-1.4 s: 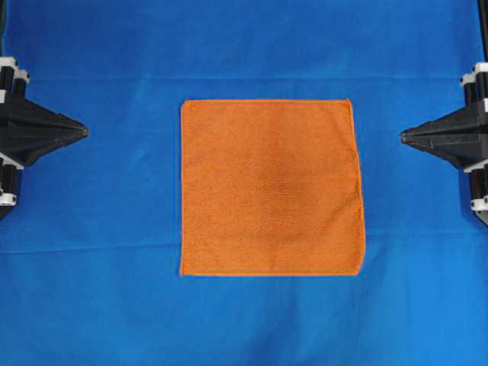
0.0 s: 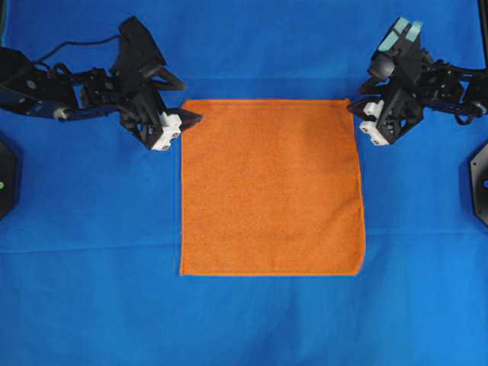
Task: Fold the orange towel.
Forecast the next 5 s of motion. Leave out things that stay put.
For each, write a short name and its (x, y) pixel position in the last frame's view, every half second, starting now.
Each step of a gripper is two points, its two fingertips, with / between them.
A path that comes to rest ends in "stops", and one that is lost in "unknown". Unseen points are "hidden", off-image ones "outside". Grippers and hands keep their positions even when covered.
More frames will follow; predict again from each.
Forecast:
orange towel: (271, 188) (271, 187) (271, 186) (271, 186) (272, 194) (273, 215) (273, 227) stops
robot's left gripper: (185, 82)/(204, 119) (189, 93)/(202, 115) (195, 101)/(197, 105) (193, 97)/(195, 100) (198, 127)/(200, 131) (199, 209)/(199, 214) (197, 255)/(197, 260) (195, 256)/(195, 261) (195, 241)/(192, 281) (200, 173)/(203, 211) (193, 162)/(198, 198)
robot's right gripper: (344, 114)/(364, 83) (339, 114)/(355, 89) (342, 107)/(349, 96) (345, 99)/(352, 88) (347, 122)/(353, 110) (353, 199)/(355, 185) (361, 256)/(361, 241) (358, 261)/(358, 247) (360, 290)/(358, 245) (350, 217)/(355, 177) (350, 201)/(360, 165)

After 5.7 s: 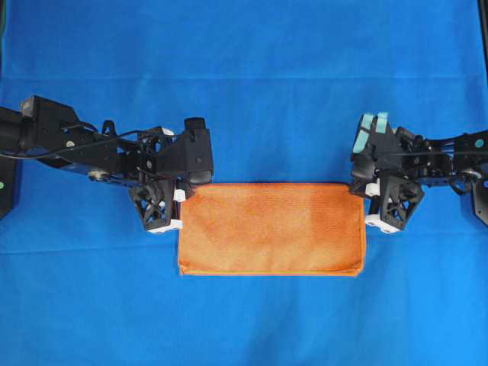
orange towel: (272, 229) (271, 230) (277, 210) (281, 185) (295, 154) (294, 133) (301, 134) (330, 143) (308, 154) (292, 157) (287, 158)
robot's left gripper: (193, 187)/(194, 193) (194, 185)/(194, 189) (195, 182)/(195, 186) (198, 182)/(198, 187) (245, 218)/(245, 223) (291, 223)/(290, 228) (315, 228)/(313, 233) (365, 238)/(364, 243) (294, 234)/(293, 238) (264, 239)/(263, 244) (265, 233)/(258, 268)
robot's right gripper: (351, 199)/(354, 186) (354, 201)/(356, 188) (366, 195)/(367, 180) (359, 166)/(361, 151) (345, 69)/(352, 56) (294, 30)/(301, 16) (306, 33)/(314, 19) (343, 45)/(351, 31) (283, 57)/(290, 43) (266, 65)/(272, 51) (259, 82)/(274, 42)

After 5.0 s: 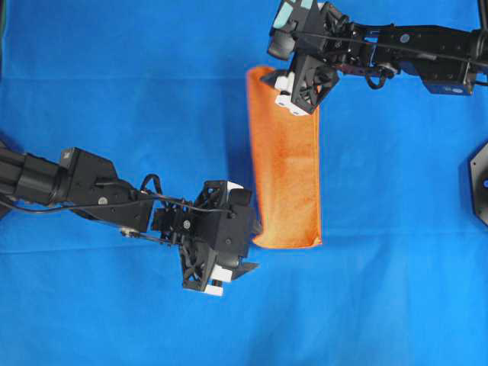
orange towel: (287, 159) (277, 162) (274, 164) (274, 164) (274, 164) (274, 164) (274, 164) (274, 163) (275, 160) (275, 155) (276, 150)
robot's left gripper: (264, 234)/(257, 268) (225, 221)/(216, 259) (189, 180)/(183, 219) (153, 150)/(149, 189) (155, 148)/(152, 187) (203, 88)/(211, 122) (224, 61)/(239, 97) (231, 64)/(246, 95) (238, 78)/(240, 81) (237, 61)/(239, 64) (237, 54)/(239, 57)
robot's right gripper: (258, 85)/(274, 41) (273, 84)/(289, 41) (334, 111)/(348, 62) (366, 154)/(372, 107) (362, 154)/(369, 107) (329, 102)/(348, 63) (309, 91)/(330, 58) (304, 99)/(325, 69) (307, 97)/(315, 86) (314, 78)/(322, 67) (316, 68)/(325, 57)

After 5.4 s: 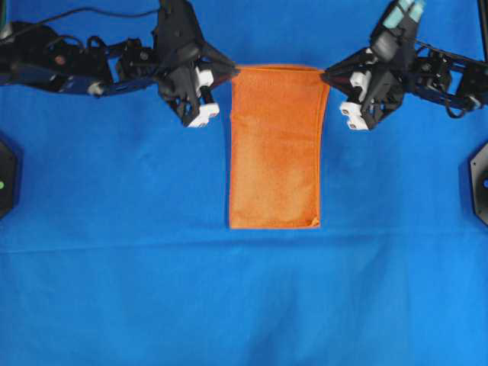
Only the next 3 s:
orange towel: (276, 146) (276, 171) (275, 187) stops
robot's left gripper: (239, 66)/(240, 70) (235, 161)/(236, 166) (228, 208)/(228, 212) (230, 205)/(229, 219) (221, 190)/(219, 226) (149, 163)/(141, 205) (81, 150)/(72, 193)
robot's right gripper: (320, 80)/(328, 68) (327, 162)/(331, 148) (319, 216)/(322, 201) (316, 219)/(320, 202) (312, 236)/(316, 193) (376, 196)/(371, 143) (413, 176)/(412, 124)

